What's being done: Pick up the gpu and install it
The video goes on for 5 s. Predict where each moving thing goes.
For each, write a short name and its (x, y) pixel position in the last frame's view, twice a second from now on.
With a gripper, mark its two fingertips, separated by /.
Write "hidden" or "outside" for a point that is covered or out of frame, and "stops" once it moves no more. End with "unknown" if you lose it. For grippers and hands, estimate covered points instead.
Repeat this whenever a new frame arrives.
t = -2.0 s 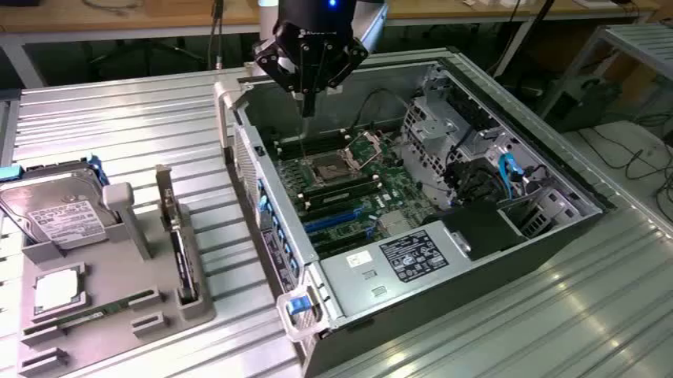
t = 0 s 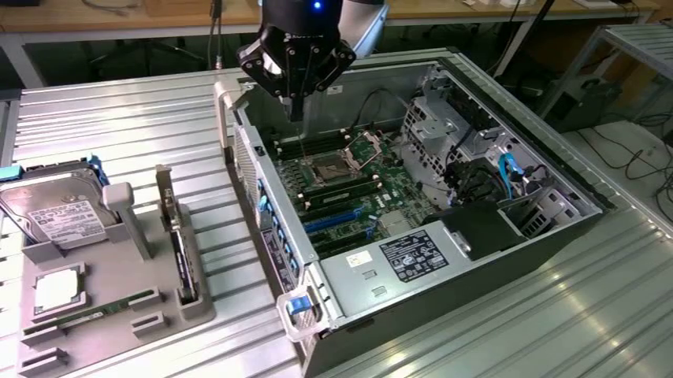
gripper: (295, 117)/(294, 117) (293, 120)/(293, 120) (292, 122)/(292, 122) (292, 123)/(291, 123) (290, 124)/(290, 124) (289, 125)/(288, 125) (287, 126)/(287, 126) (285, 127)/(285, 127) (283, 128)/(283, 128) (280, 129)/(280, 129) (276, 131)/(276, 131)

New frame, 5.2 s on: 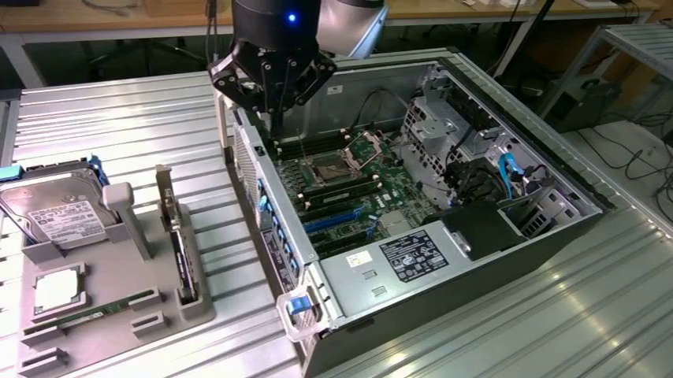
gripper: (275, 132)/(274, 132) (271, 135)/(270, 135) (268, 139)/(268, 139) (265, 143)/(265, 143) (263, 148)/(262, 148) (257, 152)/(256, 153) (245, 155)/(244, 155) (232, 158)/(232, 158) (222, 160)/(221, 160) (214, 163)/(213, 163) (207, 165)/(206, 165)

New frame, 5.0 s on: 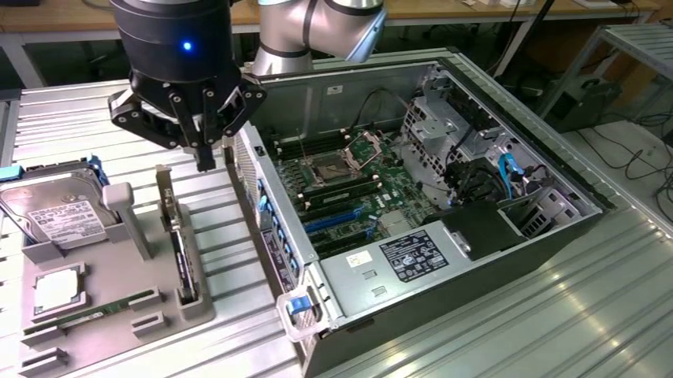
gripper: (207, 165)/(206, 165) (202, 166)/(201, 166) (195, 168)/(195, 169) (186, 171)/(185, 171) (176, 171)/(176, 171) (168, 171)/(167, 171) (159, 174)/(158, 174) (149, 176)/(148, 176) stops

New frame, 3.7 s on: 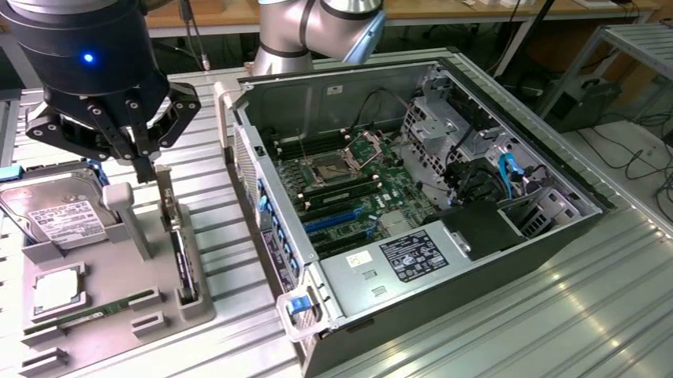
gripper: (148, 176)/(148, 176) (148, 176)/(148, 176) (148, 176)/(148, 176) (151, 176)/(145, 177) (164, 172)/(131, 180) (171, 170)/(123, 181) (172, 173)/(124, 184) (174, 178)/(127, 189) (176, 182)/(129, 193) (177, 187)/(131, 198) (178, 191)/(133, 202)

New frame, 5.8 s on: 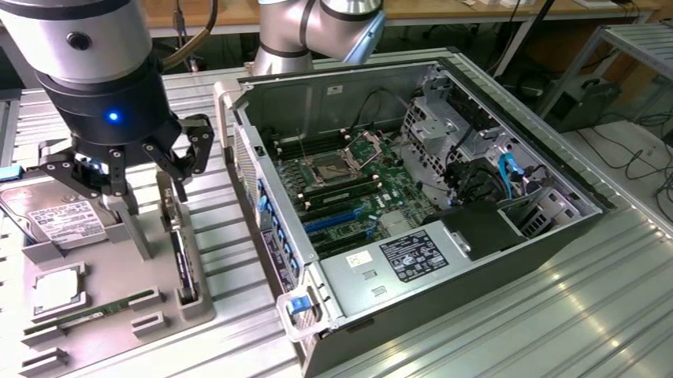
gripper: (181, 198)/(138, 210) (183, 202)/(141, 214) (185, 207)/(143, 218) (189, 210)/(142, 223) (193, 213)/(141, 227) (194, 216)/(142, 230) (195, 220)/(144, 235) (197, 227)/(147, 241) (198, 231)/(149, 245) (199, 236)/(151, 251) (201, 241)/(154, 256)

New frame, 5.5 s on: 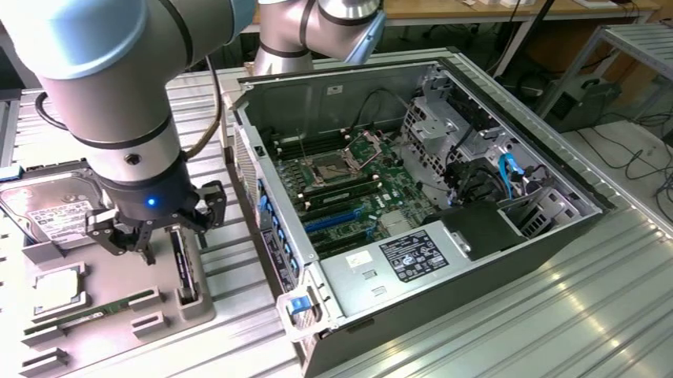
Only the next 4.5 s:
gripper: (202, 245)/(155, 260) (203, 249)/(157, 263) (204, 252)/(159, 266) (204, 254)/(160, 268) (204, 254)/(160, 268) (200, 256)/(167, 267) (198, 257)/(171, 265) (196, 258)/(176, 264) stops

